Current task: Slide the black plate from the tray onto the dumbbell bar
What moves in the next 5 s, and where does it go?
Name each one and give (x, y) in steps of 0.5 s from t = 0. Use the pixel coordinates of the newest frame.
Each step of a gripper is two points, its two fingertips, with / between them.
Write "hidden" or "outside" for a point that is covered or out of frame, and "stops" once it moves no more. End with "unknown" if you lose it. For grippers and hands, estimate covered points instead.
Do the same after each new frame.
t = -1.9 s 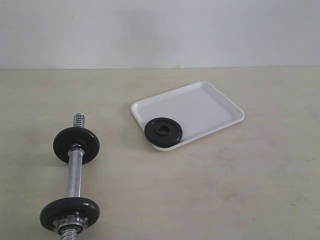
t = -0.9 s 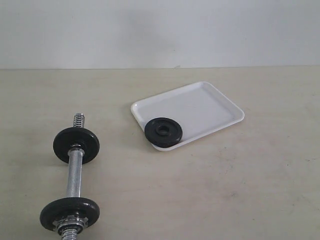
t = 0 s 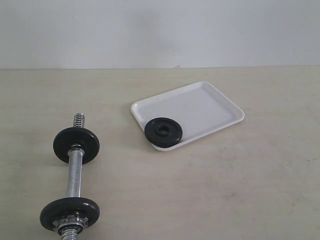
right gripper: outside outside outside outside outside outside (310, 88)/(310, 79) (310, 85)/(311, 76) (310, 80)/(311, 71) (310, 76)/(311, 66) (271, 118)/(270, 108)

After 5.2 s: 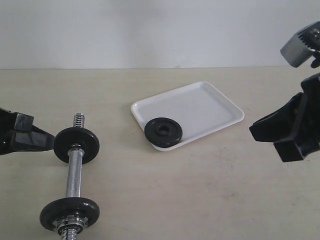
left gripper: (53, 143)/(54, 140) (66, 140)/(64, 138) (79, 146)/(72, 140) (90, 148)/(81, 136) (84, 154)/(76, 142) (87, 164)/(82, 151) (93, 173)/(93, 162) (93, 169)/(95, 158) (96, 173)/(100, 159) (93, 176)/(101, 163) (93, 178)/(95, 165)
right gripper: (254, 137)/(251, 128) (254, 127)/(251, 118) (254, 127)/(251, 118) (254, 127)/(252, 118) (254, 127)/(252, 119) (254, 127)/(252, 119) (254, 128)/(252, 119) (254, 128)/(252, 119) (254, 128)/(252, 119) (254, 127)/(252, 119) (251, 128)/(249, 120)

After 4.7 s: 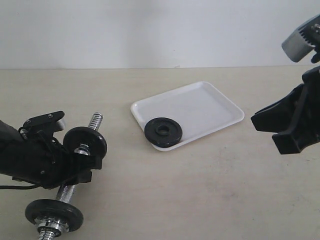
chrome dumbbell with black plates: (70, 179) (70, 179) (70, 179) (70, 176) (70, 174) (69, 171) (67, 167) stops
left gripper: (91, 176)/(101, 163) (94, 178)/(93, 166) (97, 180)/(86, 169) (96, 179)/(85, 166) (96, 178)/(85, 164) (95, 174)/(84, 160) (94, 169)/(82, 155) stops
right gripper: (254, 127)/(252, 119) (250, 129)/(247, 120) (241, 129)/(238, 121) (218, 127)/(214, 119) (195, 124)/(190, 116) (177, 126)/(181, 122) (162, 129)/(176, 130) (157, 121)/(171, 123) (151, 126)/(169, 126) (145, 128)/(167, 125) (141, 123)/(167, 118)

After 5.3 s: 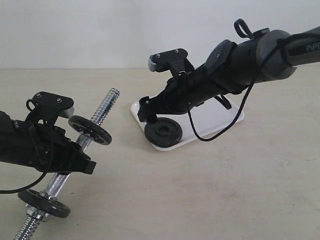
right gripper: (142, 119)/(167, 114) (141, 132)/(170, 126) (142, 136)/(171, 128) (143, 137)/(173, 129) (143, 137)/(173, 129) (141, 136)/(170, 128) (145, 139)/(174, 128) (143, 138)/(173, 128) (143, 140)/(174, 128) (141, 142)/(173, 127) (140, 143)/(172, 127)

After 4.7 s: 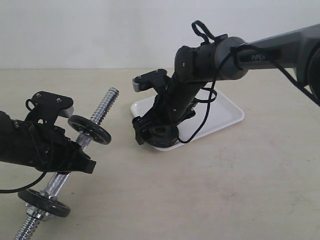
black weight plate: (160, 133) (159, 133) (158, 132) (158, 131) (157, 131) (158, 130) (164, 129) (167, 126) (171, 116) (170, 101) (162, 79)
left gripper: (94, 167)/(82, 154) (94, 167)/(82, 154) (94, 167)/(82, 154) (94, 167)/(82, 154) (94, 167)/(82, 154) (94, 167)/(82, 154) (94, 167)/(82, 154) (94, 169)/(84, 156) (93, 173)/(87, 161) (93, 176)/(89, 164) (93, 177)/(90, 166)
right gripper: (139, 143)/(173, 127) (140, 143)/(171, 126) (140, 143)/(170, 126) (140, 142)/(170, 125) (140, 142)/(170, 124) (141, 141)/(170, 124) (146, 140)/(176, 123) (149, 136)/(180, 120) (152, 124)/(184, 112) (151, 105)/(182, 99) (144, 77)/(173, 83)

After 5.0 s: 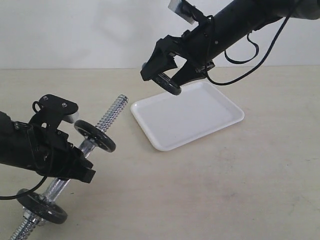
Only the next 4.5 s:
black weight plate: (162, 79) (158, 77) (153, 76) (149, 75) (148, 76) (141, 82) (135, 87) (132, 90) (129, 92) (127, 91)
left gripper: (93, 177)/(90, 166) (92, 178)/(91, 167) (92, 178)/(92, 166) (91, 177)/(93, 165) (91, 179)/(93, 167) (92, 179)/(94, 166) (92, 179)/(95, 166) (92, 179)/(95, 166) (92, 178)/(96, 165) (93, 176)/(97, 164)
right gripper: (144, 77)/(173, 83) (140, 75)/(169, 82) (136, 72)/(165, 82) (132, 70)/(160, 82) (131, 70)/(159, 82) (124, 77)/(152, 89) (117, 81)/(145, 93) (114, 84)/(142, 96) (110, 87)/(139, 97) (110, 86)/(138, 95)

